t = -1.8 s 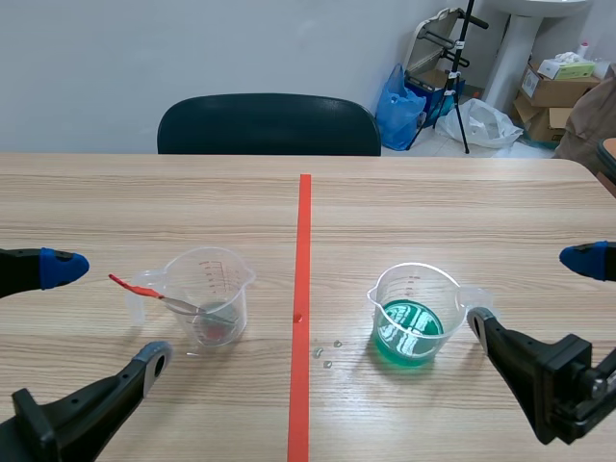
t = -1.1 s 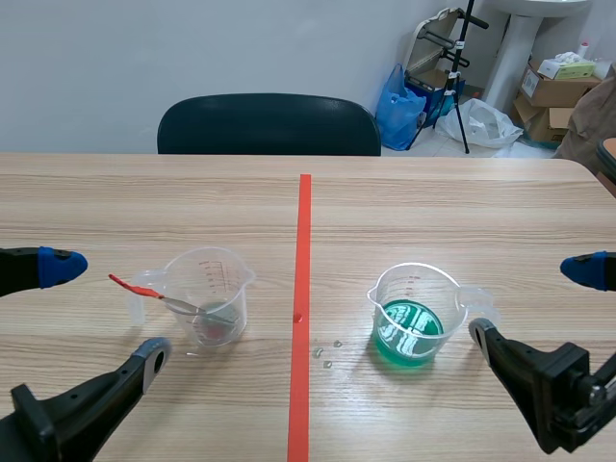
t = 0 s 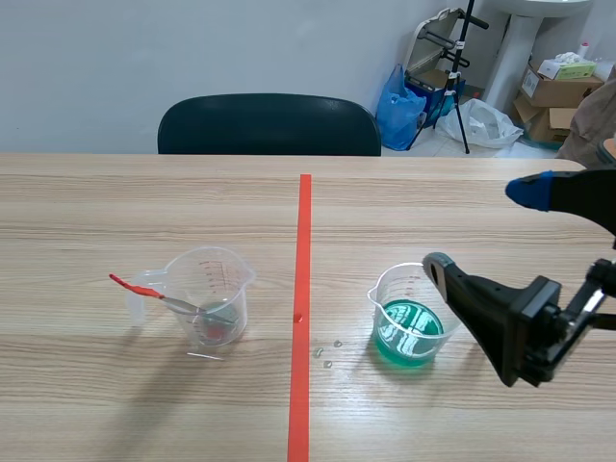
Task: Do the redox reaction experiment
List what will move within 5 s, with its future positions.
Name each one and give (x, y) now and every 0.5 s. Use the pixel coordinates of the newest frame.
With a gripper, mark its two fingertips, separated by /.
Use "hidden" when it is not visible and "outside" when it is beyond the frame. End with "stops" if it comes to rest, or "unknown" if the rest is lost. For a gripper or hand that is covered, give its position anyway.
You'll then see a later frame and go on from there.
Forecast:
metal strip with red taped end: (176, 304) (176, 304) (176, 304) (176, 304) (176, 304) (176, 304) (182, 290) (188, 279) (190, 278) (187, 272) (169, 231)
robot's right gripper: (440, 252)/(518, 188) (317, 265)/(389, 180) (208, 305)/(285, 210) (160, 328)/(232, 237) (137, 314)/(213, 226) (134, 293)/(210, 210) (159, 262)/(193, 227) (175, 244)/(177, 242) (175, 245)/(177, 243) (177, 238)/(179, 237) (142, 165)/(144, 163)

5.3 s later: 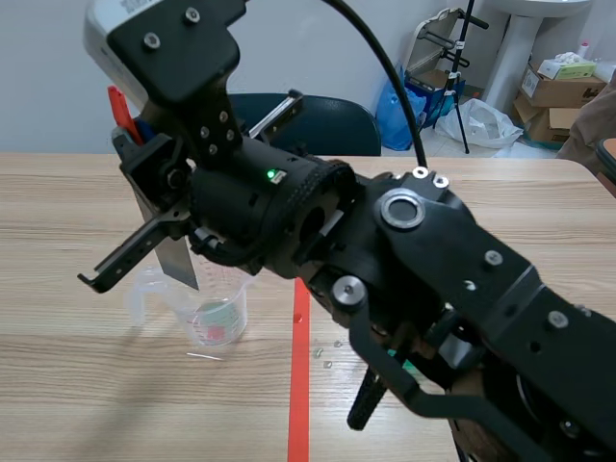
metal strip with red taped end: (153, 194) (160, 185) (166, 175) (170, 168) (168, 166) (167, 165) (167, 165) (167, 165) (167, 165) (184, 164) (226, 162)
robot's right gripper: (137, 128)/(140, 126) (151, 108)/(154, 106) (151, 104)/(154, 102) (151, 103)/(154, 102) (149, 99)/(151, 98) (149, 99)/(151, 97) (149, 99)/(151, 97) (149, 99)/(151, 97) (149, 99)/(151, 97) (149, 99)/(151, 97) (164, 105)/(167, 103)

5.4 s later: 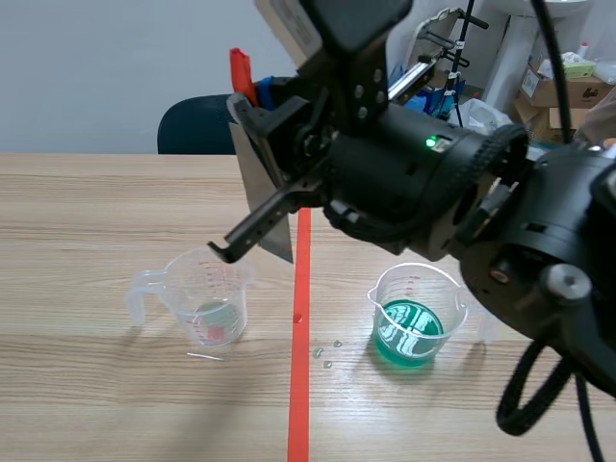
metal strip with red taped end: (259, 160) (369, 179) (446, 164) (465, 179) stops
robot's right gripper: (252, 100)/(254, 98) (387, 115)/(389, 114) (472, 100)/(474, 99) (493, 117)/(495, 115) stops

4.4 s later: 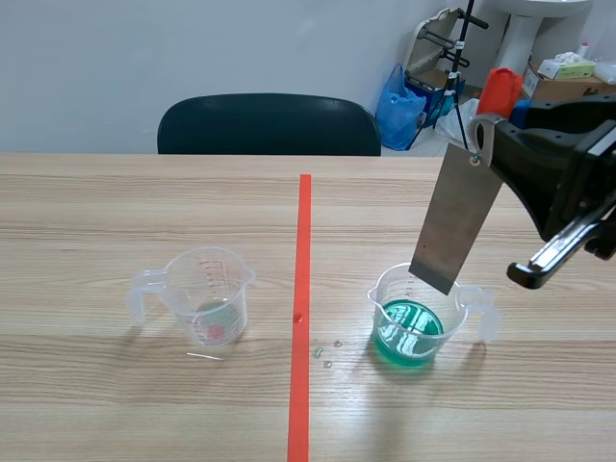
robot's left gripper: outside outside outside outside outside (63, 291)/(63, 291) (213, 226)/(213, 226) (350, 226)/(350, 226) (374, 241)/(374, 241) (374, 241)/(374, 241) (372, 229)/(372, 229)

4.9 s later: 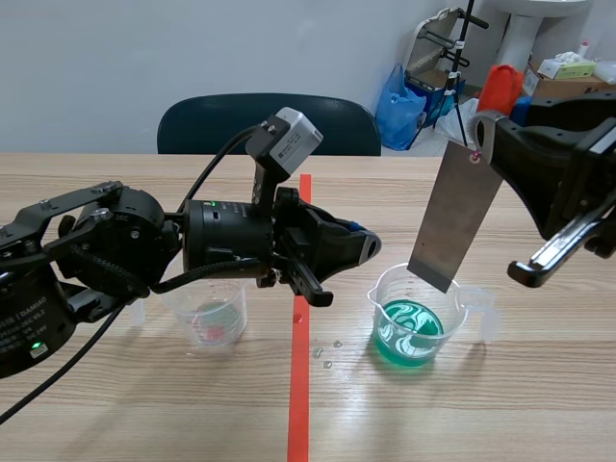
robot's left gripper: (374, 240)/(374, 240) (236, 240)/(236, 240) (26, 321)/(26, 321) outside outside outside outside stops

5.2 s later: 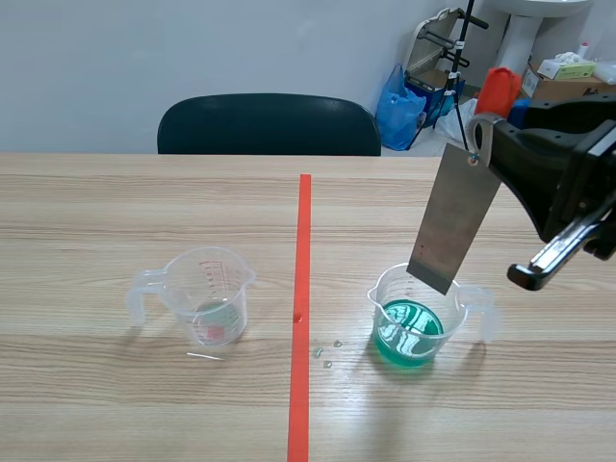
metal strip with red taped end: (463, 184) (463, 184) (463, 184) (463, 185) (461, 189) (447, 220) (433, 251) (422, 275) stops
robot's right gripper: (491, 121)/(493, 120) (491, 121)/(493, 120) (491, 121)/(493, 120) (490, 123)/(493, 121) (487, 128)/(489, 127) (480, 165)/(482, 164) (440, 218)/(442, 217) (433, 232)/(435, 231) stops

